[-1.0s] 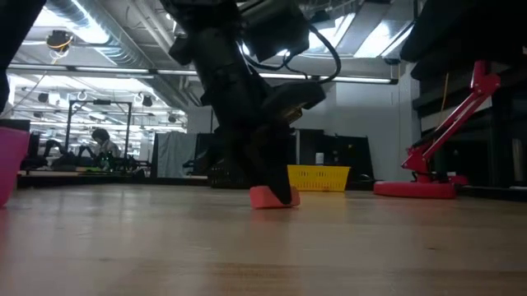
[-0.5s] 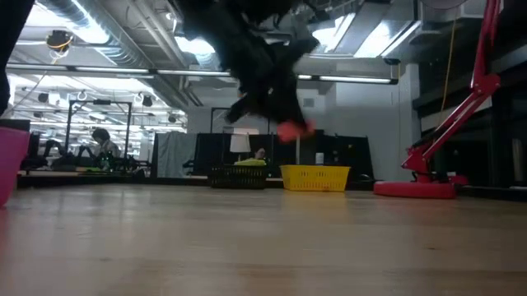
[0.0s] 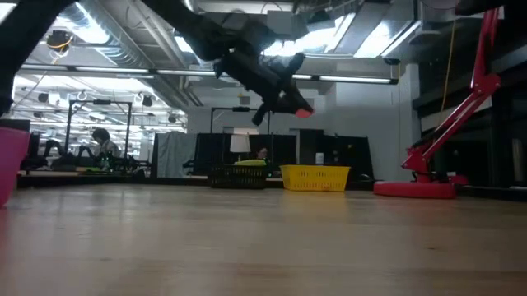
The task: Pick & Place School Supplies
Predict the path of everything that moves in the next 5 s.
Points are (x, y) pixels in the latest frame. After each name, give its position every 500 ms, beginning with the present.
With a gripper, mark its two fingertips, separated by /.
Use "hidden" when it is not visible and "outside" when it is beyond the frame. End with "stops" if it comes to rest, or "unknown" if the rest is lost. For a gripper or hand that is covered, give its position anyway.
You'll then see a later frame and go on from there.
pink eraser: (303, 112) (312, 132) hidden hidden hidden hidden hidden hidden hidden hidden hidden
robot's left gripper: (309, 112)/(310, 110) (304, 144)/(307, 142) (297, 139)/(304, 133) (229, 104)/(228, 92) (199, 53)/(198, 46) (164, 48)/(161, 42) (143, 85)/(142, 83) (141, 90)/(140, 89) stops
robot's right gripper: outside (381, 1)/(394, 24) outside/(340, 11) outside outside outside outside outside outside outside outside

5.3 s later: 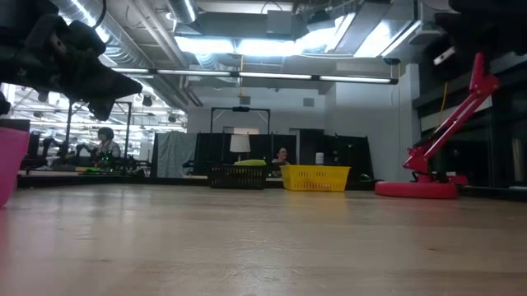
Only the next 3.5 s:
robot's right gripper: outside/(439, 8) (451, 54)/(437, 62) (450, 46)/(438, 53) (434, 52)/(426, 61) (434, 53)/(426, 61) (436, 52)/(428, 60) (438, 51)/(429, 59) unknown

